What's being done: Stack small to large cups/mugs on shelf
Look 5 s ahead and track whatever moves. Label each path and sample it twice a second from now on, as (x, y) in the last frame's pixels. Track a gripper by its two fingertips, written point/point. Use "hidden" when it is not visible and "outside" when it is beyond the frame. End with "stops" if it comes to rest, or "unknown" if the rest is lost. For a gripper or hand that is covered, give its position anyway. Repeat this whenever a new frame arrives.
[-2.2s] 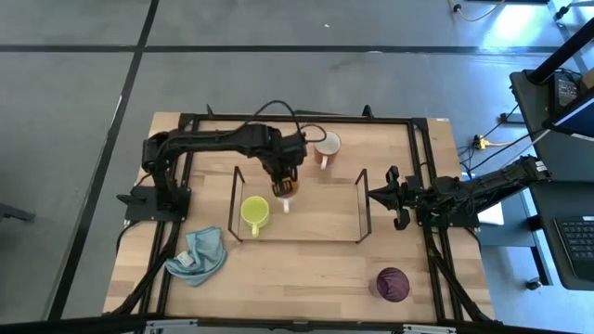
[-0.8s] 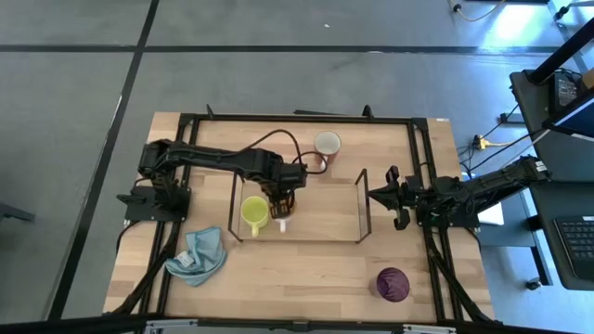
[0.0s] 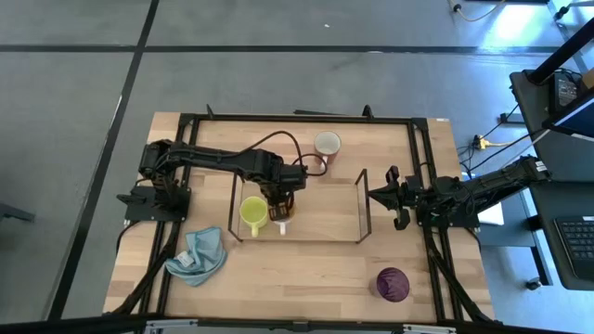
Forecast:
robot's left gripper: (281, 198)/(281, 200) (280, 198)/(281, 200) (280, 195)/(281, 198) (295, 160)/(296, 163) (310, 141)/(311, 144) (312, 125)/(313, 127) (314, 121)/(315, 124) (277, 132)/(279, 135) (261, 148)/(263, 150) (235, 149)/(237, 151) (224, 149)/(226, 152)
robot's right gripper: (368, 194)/(368, 193) (368, 194)/(368, 193) (368, 194)/(368, 193) (368, 194)/(368, 193) (368, 194)/(368, 193) (368, 194)/(368, 193) (370, 191)/(370, 190) (382, 162)/(382, 162) (355, 141)/(356, 141) (338, 109)/(338, 109) (320, 114)/(320, 114)

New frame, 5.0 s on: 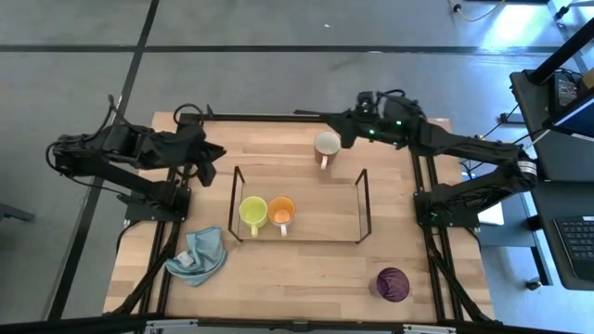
red mug with white interior: (327, 148) (327, 148) (327, 148) (327, 148) (327, 148) (327, 148) (327, 148) (326, 151) (327, 157) (324, 167) (318, 182)
robot's left gripper: (224, 149)/(226, 152) (201, 141)/(202, 144) (194, 134)/(196, 136) (191, 126)/(193, 128) stops
robot's right gripper: (320, 114)/(320, 114) (331, 116)/(332, 116) (334, 132)/(335, 131) (328, 132)/(333, 129) (329, 135)/(334, 131) (328, 136)/(333, 131) (328, 142)/(332, 136) (330, 141)/(331, 140) (331, 145)/(332, 144) (329, 142)/(330, 141) (329, 161)/(329, 160)

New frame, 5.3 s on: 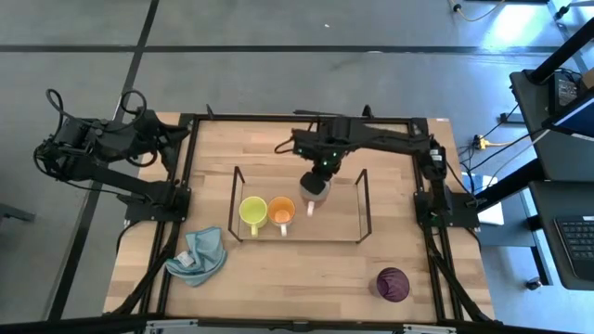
red mug with white interior: (315, 192) (310, 210) (312, 214) (312, 216) (311, 217) (311, 217) (311, 217) (311, 215) stops
robot's right gripper: (321, 179)/(322, 178) (320, 199)/(321, 198) (319, 202)/(320, 201) (320, 204)/(321, 202) (316, 204)/(318, 202) (317, 214)/(319, 211) (315, 206)/(317, 203) (315, 205)/(317, 201) (313, 204)/(318, 196) (312, 203)/(317, 196) (318, 181)/(325, 175)

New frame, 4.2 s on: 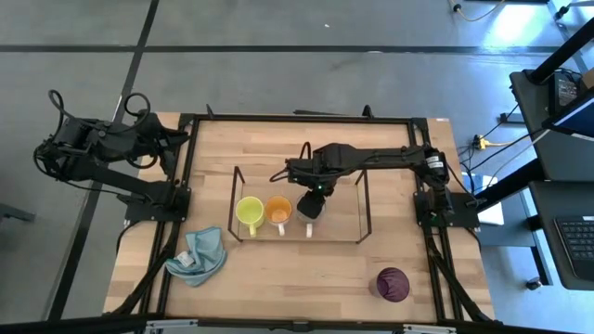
purple plastic tumbler: (391, 285) (391, 285) (391, 285) (391, 285) (391, 285) (391, 285) (390, 286) (377, 297) (360, 293) (340, 283) (321, 277)
robot's left gripper: (190, 134)/(191, 137) (190, 134)/(191, 137) (190, 135)/(192, 138) (191, 139)/(193, 141) (192, 142)/(193, 145) (192, 142)/(194, 145) (193, 142)/(194, 145) (193, 142)/(194, 145) (194, 142)/(195, 145) (204, 140)/(205, 142) (213, 170)/(213, 172)
robot's right gripper: (314, 203)/(318, 196) (312, 196)/(317, 189) (326, 191)/(332, 186) (345, 238)/(350, 235) (384, 267)/(390, 266) (406, 270)/(413, 269) (407, 270)/(413, 270) (404, 271)/(410, 271) (401, 270)/(407, 269) (380, 263)/(386, 263) (349, 261)/(354, 261)

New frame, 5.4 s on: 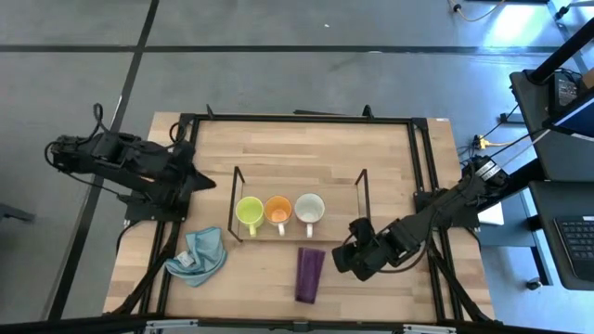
purple plastic tumbler: (309, 274) (288, 273) (267, 274) (259, 275) (274, 277) (297, 284) (312, 289) (312, 289) (306, 284) (295, 277) (287, 269)
robot's left gripper: (216, 184)/(216, 186) (231, 240)/(232, 241) (234, 274)/(236, 276) (244, 278)/(245, 279) (261, 263)/(262, 264) (261, 274)/(262, 275) (257, 281)/(258, 282) (260, 288)/(261, 289) (277, 302)/(278, 304) (281, 307)/(282, 309) (277, 302)/(278, 303)
robot's right gripper: (345, 256)/(350, 254) (349, 259)/(354, 256) (337, 269)/(341, 266) (328, 269)/(332, 267) (329, 269)/(332, 267) (334, 277)/(338, 275) (341, 272)/(345, 269) (345, 270)/(345, 269) (337, 261)/(337, 261) (326, 266)/(326, 266) (322, 252)/(322, 252)

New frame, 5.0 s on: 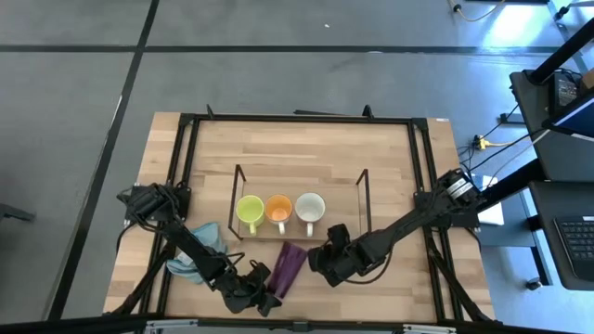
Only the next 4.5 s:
purple plastic tumbler: (287, 269) (287, 268) (288, 269) (283, 273) (282, 275) (282, 275) (282, 275) (281, 275) (270, 264) (260, 263)
robot's right gripper: (322, 252)/(322, 252) (310, 237)/(310, 237) (302, 246)/(302, 246) (304, 256)/(304, 256) (300, 256)/(300, 256) (313, 258)/(313, 258) (309, 263)/(309, 263) (303, 264)/(303, 264) (297, 270)/(297, 270) (294, 269)/(294, 269)

